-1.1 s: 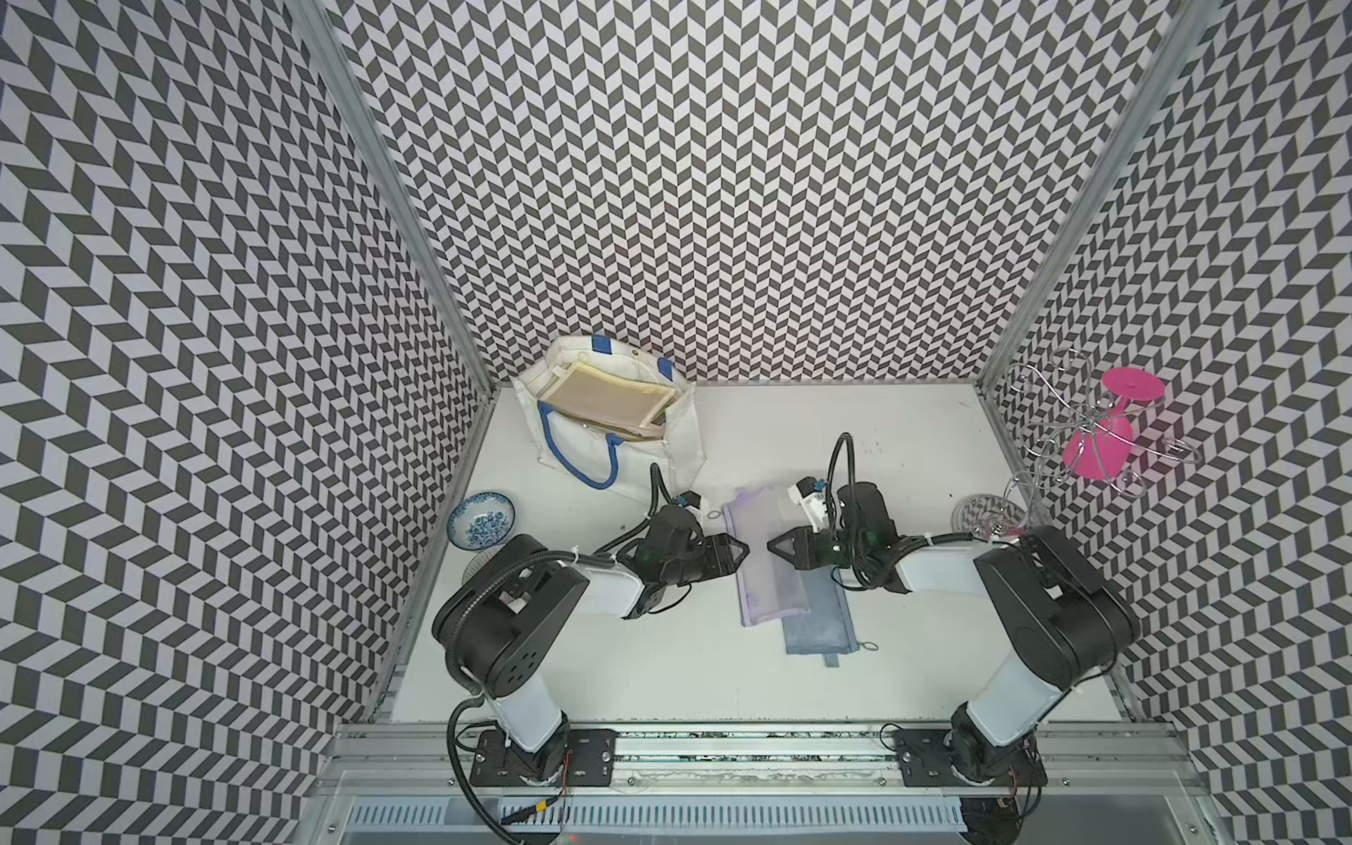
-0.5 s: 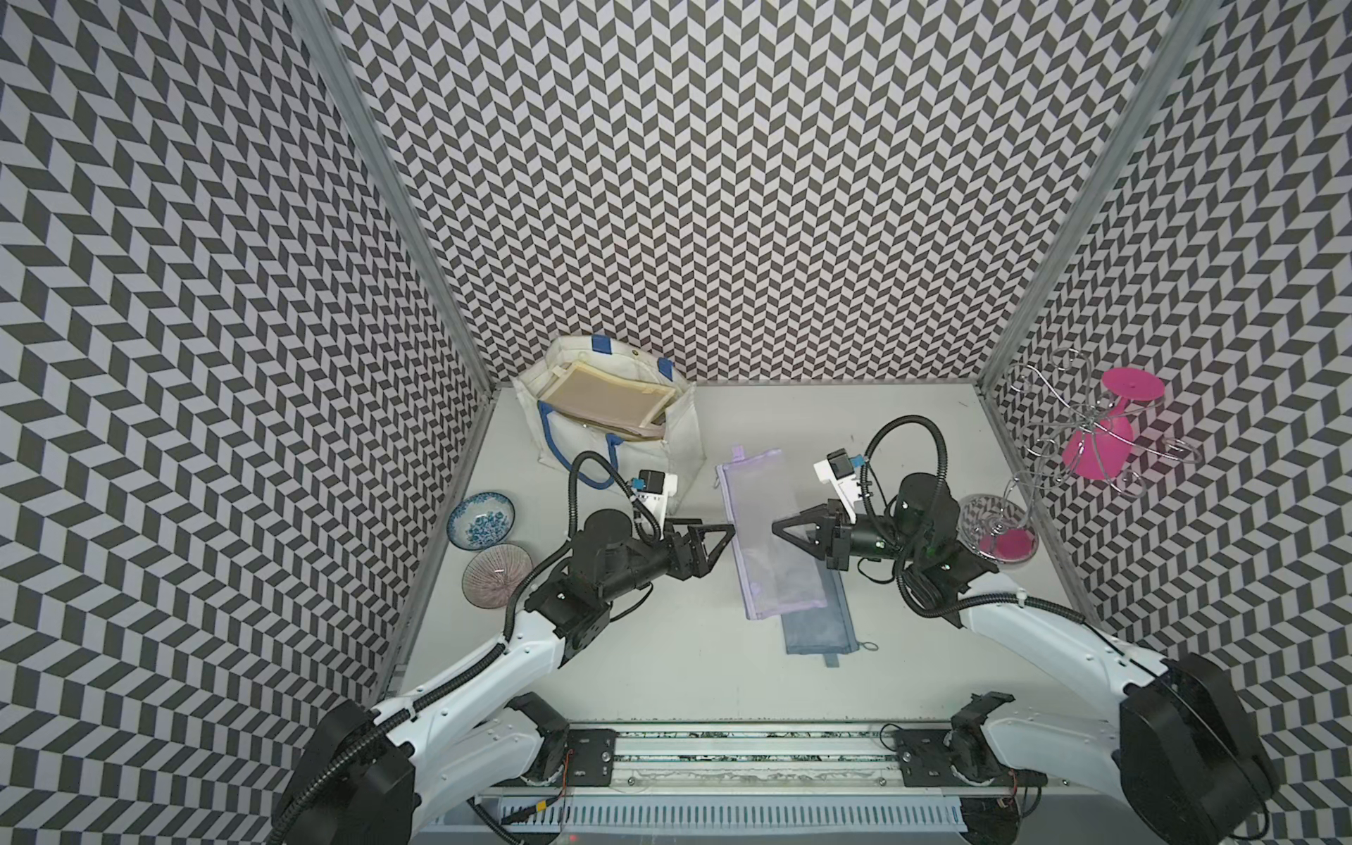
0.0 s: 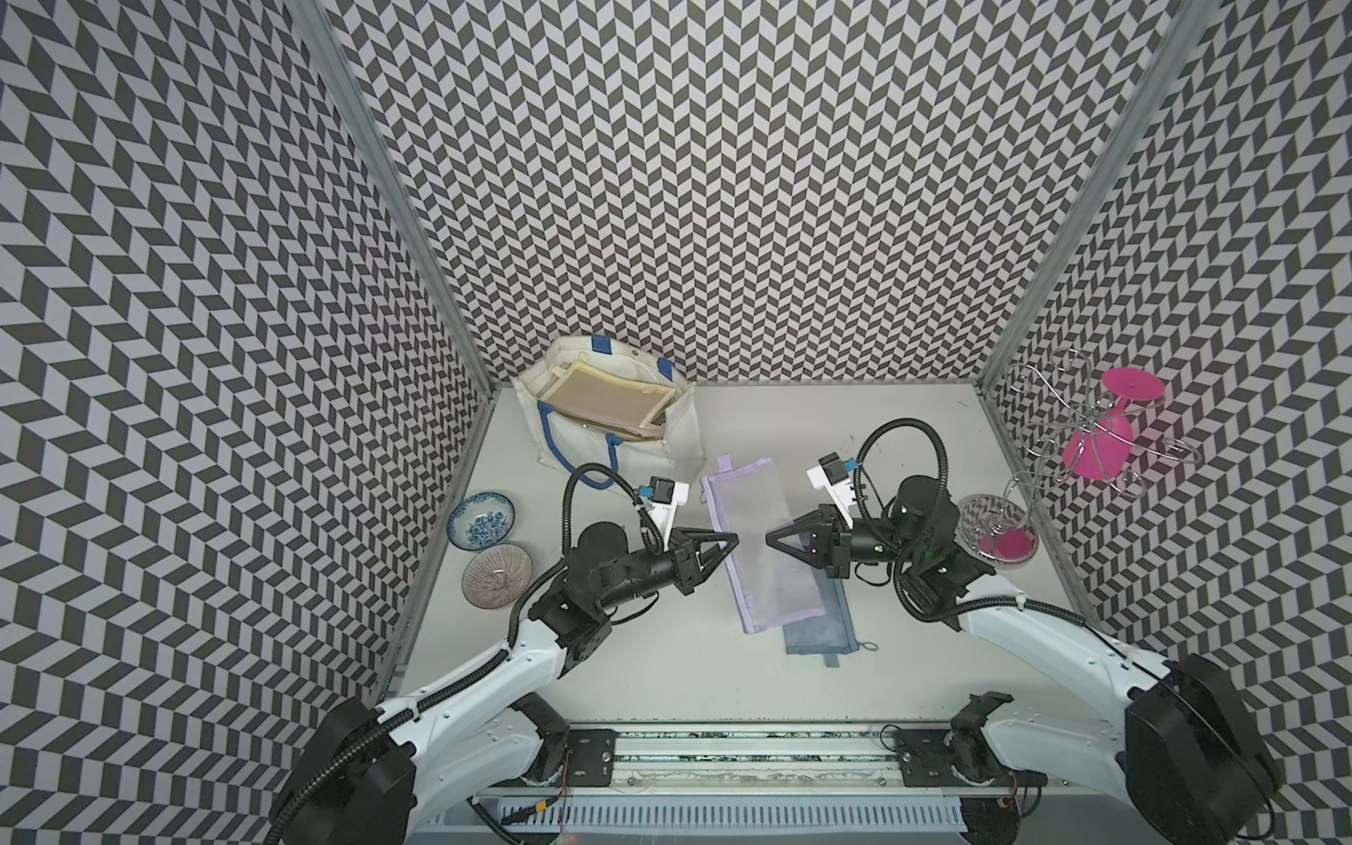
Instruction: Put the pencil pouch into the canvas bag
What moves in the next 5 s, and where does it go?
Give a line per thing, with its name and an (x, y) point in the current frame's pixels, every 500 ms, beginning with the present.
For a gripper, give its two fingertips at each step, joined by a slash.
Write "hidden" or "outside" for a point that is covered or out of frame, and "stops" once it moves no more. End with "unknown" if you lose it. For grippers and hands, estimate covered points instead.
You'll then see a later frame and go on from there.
purple mesh pencil pouch: (763, 545) (684, 456) (625, 400) (602, 379) (603, 385) (606, 399) stops
blue mesh pencil pouch: (811, 591) (811, 591) (811, 591) (811, 591) (811, 591) (811, 591) (811, 591) (811, 591) (811, 591) (791, 534) (733, 439)
left gripper: (739, 537)/(737, 543) (661, 457)/(659, 463) (603, 403)/(602, 411) (581, 379)/(583, 388) (585, 374)/(588, 386) (610, 394)/(613, 409) (690, 486)/(690, 500) (771, 577)/(767, 590) (791, 590)/(787, 602) (776, 529)/(773, 538) (722, 436)/(720, 443)
right gripper: (767, 534)/(767, 543) (794, 500)/(777, 519) (816, 490)/(791, 510) (830, 493)/(801, 511) (842, 491)/(812, 508) (850, 492)/(822, 508) (844, 524)/(825, 536) (837, 556)/(828, 565) (828, 575)/(821, 582) (853, 540)/(833, 548) (872, 515)/(843, 524)

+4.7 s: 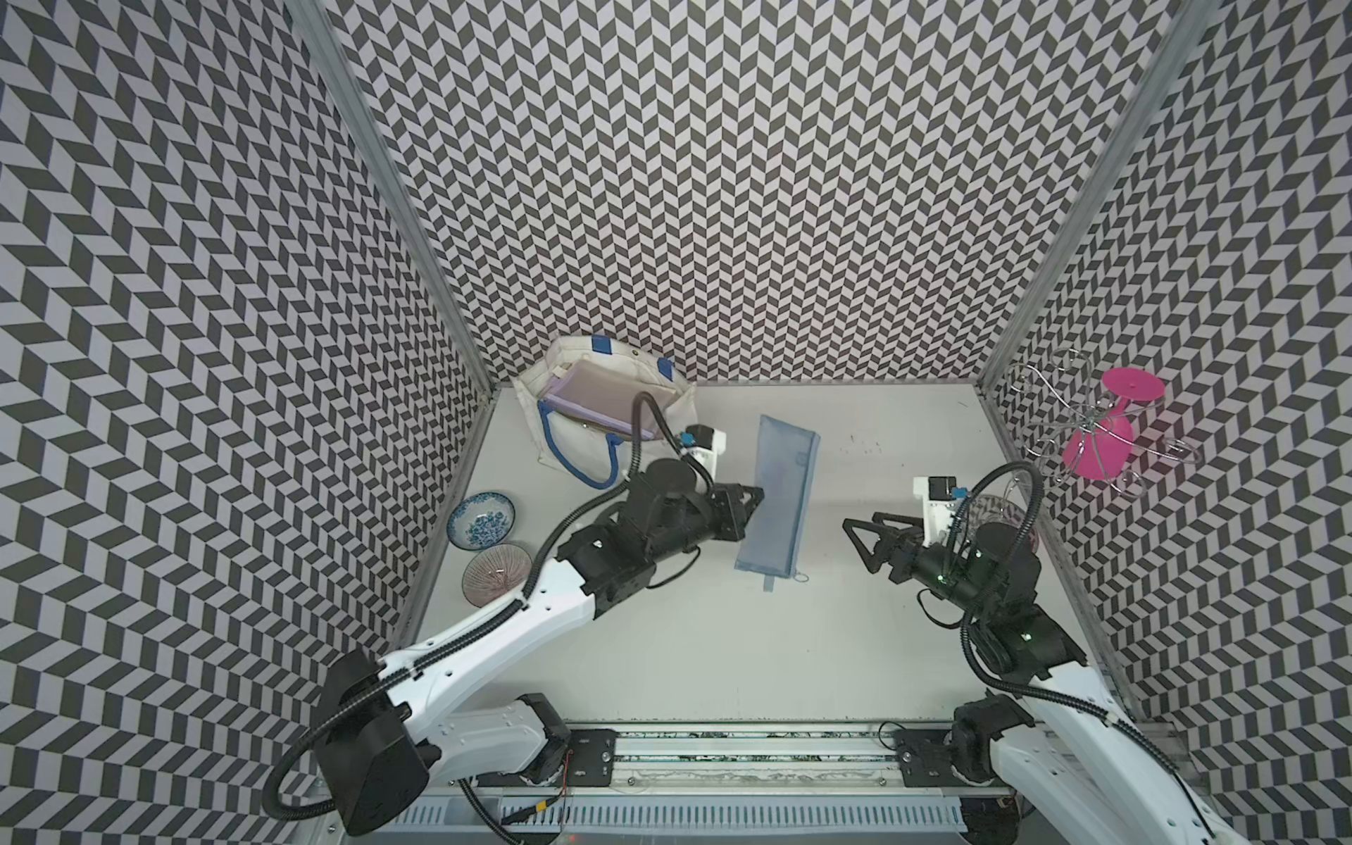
blue mesh pencil pouch: (777, 496) (703, 401) (649, 359) (657, 362) (595, 367) (613, 390) stops
left gripper: (763, 490)/(760, 499) (695, 399)/(693, 406) (632, 357)/(632, 366) (640, 361)/(640, 370) (580, 363)/(582, 374) (597, 390)/(602, 402) (593, 376)/(601, 394) (604, 382)/(613, 406) (621, 394)/(629, 424) (627, 412)/(634, 450) (581, 501)/(602, 545)
right gripper: (872, 515)/(843, 524) (872, 515)/(843, 524) (875, 518)/(843, 528) (874, 518)/(843, 527) (870, 524)/(843, 537) (870, 526)/(843, 538) (872, 526)/(843, 537) (880, 521)/(847, 531) (891, 515)/(851, 524) (902, 507)/(858, 515) (887, 520)/(883, 566)

